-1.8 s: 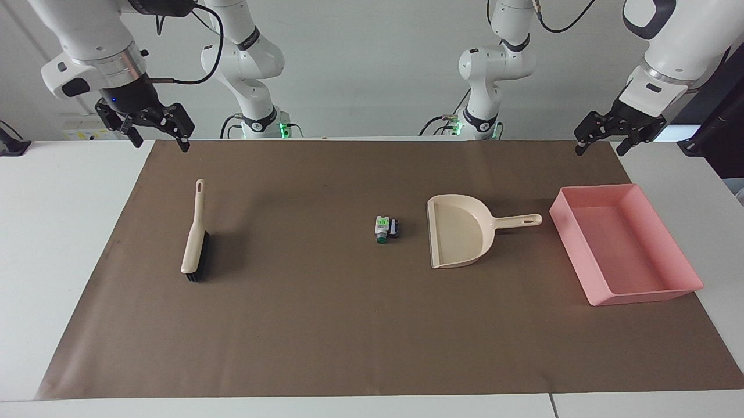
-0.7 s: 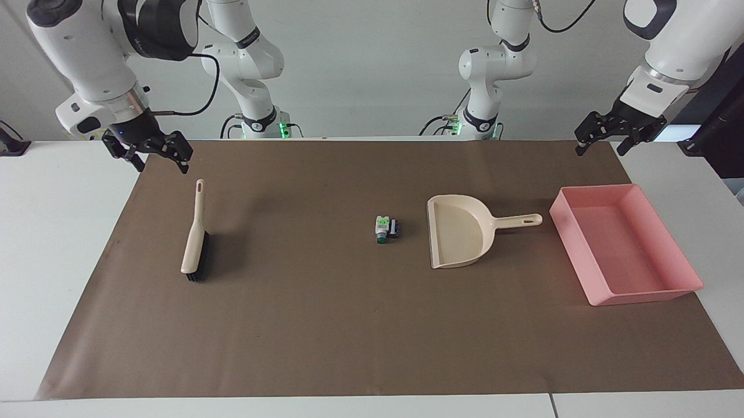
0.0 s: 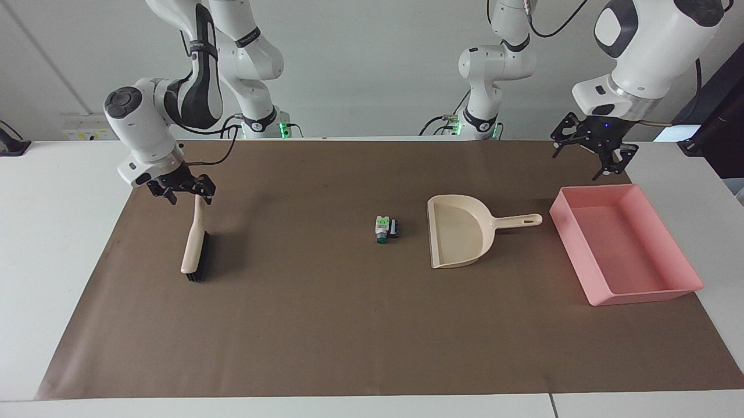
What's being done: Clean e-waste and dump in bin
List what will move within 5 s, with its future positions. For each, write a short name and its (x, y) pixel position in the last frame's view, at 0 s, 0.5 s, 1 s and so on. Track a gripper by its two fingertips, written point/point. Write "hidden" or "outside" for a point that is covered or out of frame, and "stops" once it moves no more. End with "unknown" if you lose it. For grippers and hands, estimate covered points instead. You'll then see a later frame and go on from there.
beige hand brush with black bristles: (195, 236) (195, 236) (195, 236) (195, 236) (195, 238) (236, 236) (290, 222) (331, 209) (356, 212) (370, 221) (404, 211)
beige dustpan: (467, 230) (467, 230) (467, 230) (467, 230) (467, 230) (467, 230) (470, 234) (468, 232) (459, 229) (452, 229) (450, 228)
green and grey push-button switch: (381, 229) (381, 229) (381, 229) (381, 229) (381, 229) (381, 229) (381, 229) (381, 229) (381, 229) (383, 228) (424, 218)
small black capacitor: (394, 228) (394, 228) (394, 228) (394, 228) (394, 228) (394, 228) (394, 228) (394, 228) (394, 228) (394, 228) (430, 233)
robot's left gripper: (561, 155)/(599, 174) (548, 174)/(569, 200) (529, 192)/(546, 218) (509, 207)/(522, 231) (505, 209)/(517, 232) (506, 216)/(514, 231) (507, 220)/(512, 229) (514, 217)/(518, 226) (496, 214)/(499, 224) (491, 218)/(493, 227) (489, 219)/(491, 228)
robot's right gripper: (175, 202)/(208, 202) (179, 208)/(210, 207) (185, 208)/(211, 207) (189, 209)/(210, 208) (197, 210)/(205, 209) (227, 205)/(236, 205) (292, 188)/(300, 188) (328, 177)/(337, 177) (346, 176)/(354, 176) (360, 194)/(368, 194) (395, 181)/(403, 180)

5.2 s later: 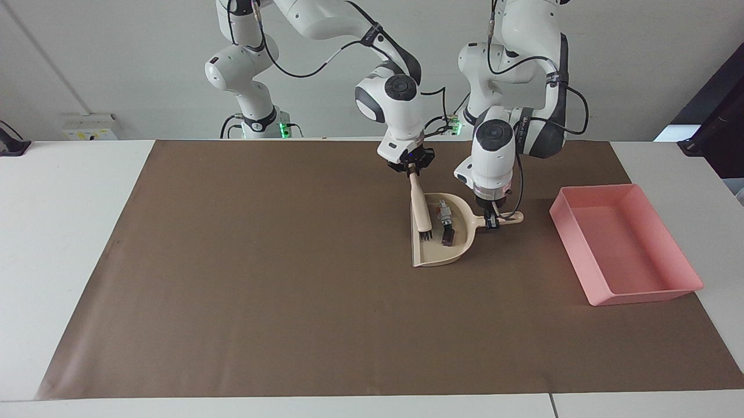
beige hand brush with black bristles: (420, 204) (426, 202) (399, 192) (310, 194) (224, 218) (192, 232) (188, 238) (192, 239) stops
beige dustpan: (450, 228) (450, 231) (453, 231) (466, 225) (510, 214) (576, 209) (638, 204) (655, 215) (653, 220) (664, 207) (662, 198)
green and grey push-button switch: (444, 214) (448, 218) (450, 218) (464, 212) (505, 200) (567, 195) (626, 190) (645, 200) (640, 207) (622, 210) (605, 228)
small black capacitor: (448, 236) (462, 244) (465, 243) (481, 237) (527, 225) (597, 218) (661, 210) (656, 222) hidden hidden hidden
robot's left gripper: (489, 219)/(491, 229) (490, 223)/(492, 232) (494, 224)/(496, 233) (507, 218)/(510, 228) (549, 201)/(554, 210) (631, 185)/(640, 194) (685, 176)/(696, 185) (711, 188)/(720, 198) (709, 198)/(716, 208) (723, 179)/(730, 191) (720, 163)/(729, 174)
robot's right gripper: (409, 176)/(417, 175) (416, 174)/(424, 173) (397, 158)/(406, 157) (302, 153)/(312, 153) (211, 179)/(221, 178) (189, 199)/(198, 198) (190, 206)/(199, 206) (194, 210)/(203, 209) (195, 209)/(204, 208) (179, 208)/(210, 206) (174, 199)/(212, 198)

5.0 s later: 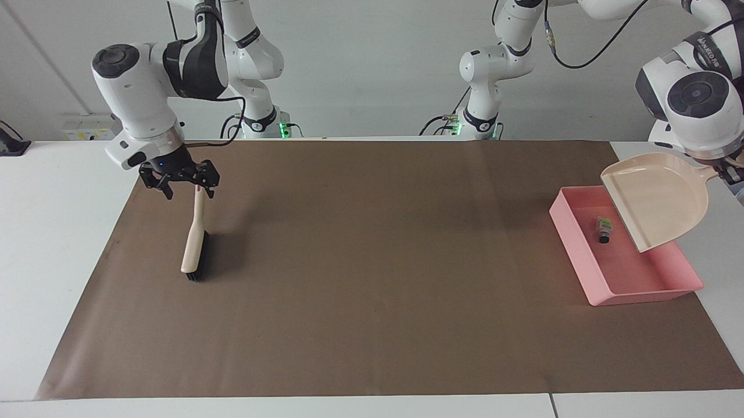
beige dustpan: (661, 197) (615, 197) (541, 213) (500, 227) (487, 230) (481, 230) (477, 231) stops
robot's left gripper: (721, 160)/(730, 172) (673, 168)/(680, 179) (586, 198)/(590, 209) (544, 219)/(546, 229) (531, 226)/(532, 236) (523, 225)/(525, 235) (521, 224)/(523, 234) (520, 217)/(526, 234) (536, 193)/(559, 213) (547, 196)/(584, 202) (570, 192)/(604, 189)
robot's right gripper: (171, 196)/(210, 196) (137, 144)/(179, 150) (131, 145)/(173, 152) (131, 145)/(173, 152) (134, 145)/(176, 151) (135, 147)/(178, 151) (142, 148)/(185, 151) (150, 148)/(194, 151) stops

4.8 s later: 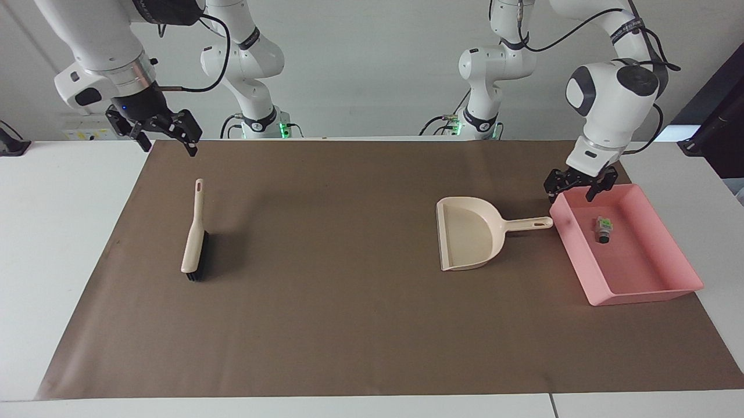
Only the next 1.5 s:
robot's left gripper: (555, 200)/(589, 198) (587, 171)/(623, 167) (595, 140)/(632, 137) (591, 141)/(628, 139)

